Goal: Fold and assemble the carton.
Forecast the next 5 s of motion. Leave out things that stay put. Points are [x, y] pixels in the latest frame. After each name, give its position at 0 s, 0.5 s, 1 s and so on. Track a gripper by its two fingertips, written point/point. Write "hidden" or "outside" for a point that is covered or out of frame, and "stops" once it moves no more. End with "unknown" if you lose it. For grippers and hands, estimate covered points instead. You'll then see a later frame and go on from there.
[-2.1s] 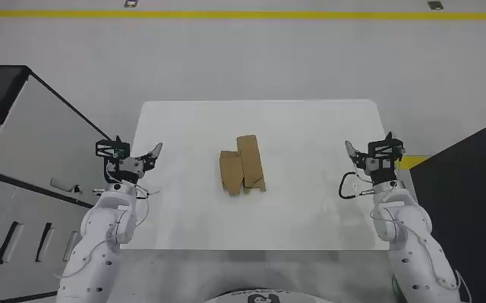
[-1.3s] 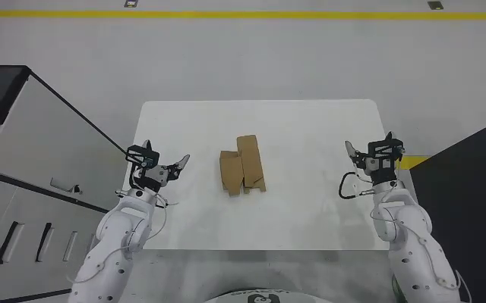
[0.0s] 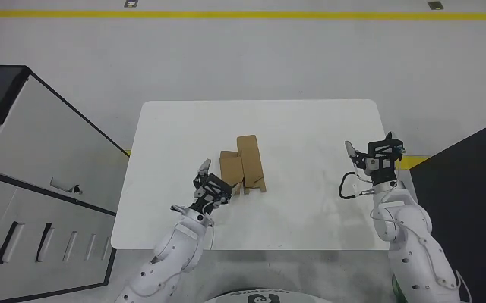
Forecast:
brown cardboard carton: [243, 166] [243, 166] [243, 166] [243, 166] [243, 166] [243, 166] [243, 166] [243, 165] [244, 162] [251, 154] [268, 144]
robot's left gripper: [206, 159]/[242, 186] [224, 164]/[246, 194] [235, 169]/[241, 201] [237, 173]/[237, 203] [240, 177]/[240, 206] [243, 179]/[243, 196] [237, 180]/[237, 197] [233, 181]/[234, 195] [232, 179]/[234, 188] [237, 173]/[237, 173] [250, 163]/[250, 163]

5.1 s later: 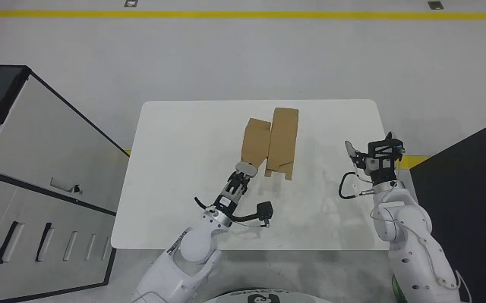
brown cardboard carton: [272, 142] [281, 156] [291, 170] [296, 182] [295, 193] [294, 198] [296, 203] [297, 202] [298, 201] stops
robot's left gripper: [251, 164]/[251, 164] [257, 170]/[257, 170] [261, 185]/[261, 185] [262, 192]/[262, 192] [260, 193]/[259, 193] [260, 198]/[260, 198] [261, 200]/[261, 200] [260, 196]/[260, 196] [263, 198]/[262, 198] stops
robot's right gripper: [342, 143]/[391, 135] [338, 149]/[382, 128] [341, 165]/[372, 129] [334, 174]/[357, 135] [327, 183]/[341, 143] [330, 180]/[327, 153] [332, 169]/[317, 158] [333, 168]/[312, 164] [326, 173]/[307, 174] [312, 178]/[303, 176] [307, 183]/[301, 179]

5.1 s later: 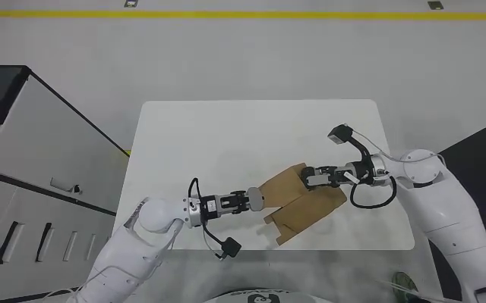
brown cardboard carton: [301, 201] [303, 203] [305, 206] [304, 204] [304, 201] [303, 195] [306, 192] [314, 182] [314, 169] [311, 164] [306, 167]
robot's left gripper: [264, 198]/[264, 198] [265, 199]/[265, 199] [267, 200]/[267, 200] [268, 201]/[268, 201] [270, 200]/[267, 201] [263, 188]/[254, 198] [255, 183]/[247, 194] [253, 188]/[241, 194] [262, 190]/[248, 193] [270, 188]/[257, 190] [277, 192]/[261, 193]
robot's right gripper: [307, 183]/[301, 179] [308, 185]/[302, 184] [306, 188]/[302, 190] [301, 191]/[300, 192] [302, 188]/[302, 188] [305, 185]/[305, 185] [313, 180]/[313, 180] [328, 169]/[328, 169] [324, 163]/[324, 163] [321, 158]/[320, 158] [317, 160]/[317, 160]

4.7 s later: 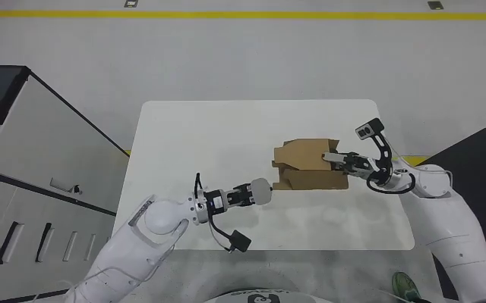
brown cardboard carton: [310, 164] [305, 168] [303, 171] [302, 173] [301, 175] [301, 174] [308, 176] [307, 173] [306, 172] stops
robot's left gripper: [271, 189]/[256, 192] [279, 193]/[267, 194] [275, 193]/[274, 193] [274, 190]/[274, 190] [275, 191]/[275, 191] [275, 191]/[274, 191] [278, 191]/[270, 192] [270, 179]/[251, 182] [269, 178]/[251, 177] [267, 173]/[249, 182] [255, 158]/[243, 192]
robot's right gripper: [320, 157]/[320, 158] [315, 161]/[315, 161] [313, 165]/[313, 166] [315, 173]/[315, 173] [313, 175]/[313, 176] [310, 173]/[310, 173] [310, 171]/[310, 171] [312, 169]/[312, 169] [312, 166]/[312, 166] stops

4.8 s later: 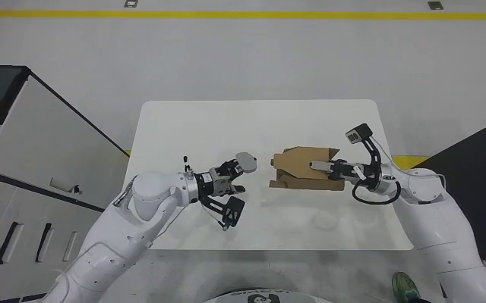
brown cardboard carton: [306, 169] [306, 168] [305, 166] [304, 164] [301, 159] [298, 158] [295, 159] [294, 157] [295, 156] stops
robot's left gripper: [255, 158]/[243, 192] [251, 150]/[250, 198] [251, 152]/[253, 205] [251, 150]/[259, 205] [256, 152]/[263, 203] [267, 165]/[269, 182] [264, 151]/[272, 189] [272, 159]/[277, 186] [278, 166]/[281, 193] [284, 170]/[287, 199] [282, 169]/[285, 197]
robot's right gripper: [309, 166]/[308, 166] [307, 166]/[307, 166] [307, 164]/[307, 164] [306, 160]/[306, 160] [305, 156]/[304, 156] [301, 154]/[301, 154] [297, 157]/[297, 157] [296, 153]/[296, 153] stops

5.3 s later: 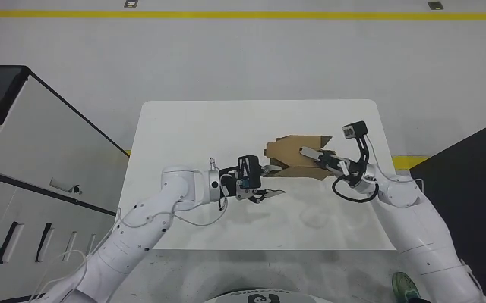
brown cardboard carton: [299, 158] [296, 156] [298, 158] [302, 162] [305, 168] [306, 174] [304, 177] [302, 179] [299, 181] [297, 183] [295, 185]
robot's left gripper: [282, 169]/[285, 197] [286, 171]/[288, 200] [286, 168]/[288, 196] [268, 156]/[273, 186] [264, 148]/[271, 181] [268, 146]/[275, 179] [272, 143]/[280, 174] [273, 144]/[281, 176] [273, 144]/[281, 176] [272, 141]/[280, 173] [271, 141]/[279, 172]
robot's right gripper: [299, 150]/[298, 150] [295, 146]/[295, 146] [293, 150]/[293, 150] [303, 155]/[303, 155] [307, 164]/[307, 164] [307, 170]/[307, 170] [303, 177]/[303, 177] [302, 175]/[302, 175] [300, 175]/[299, 175] [296, 182]/[296, 182] [294, 185]/[294, 185]

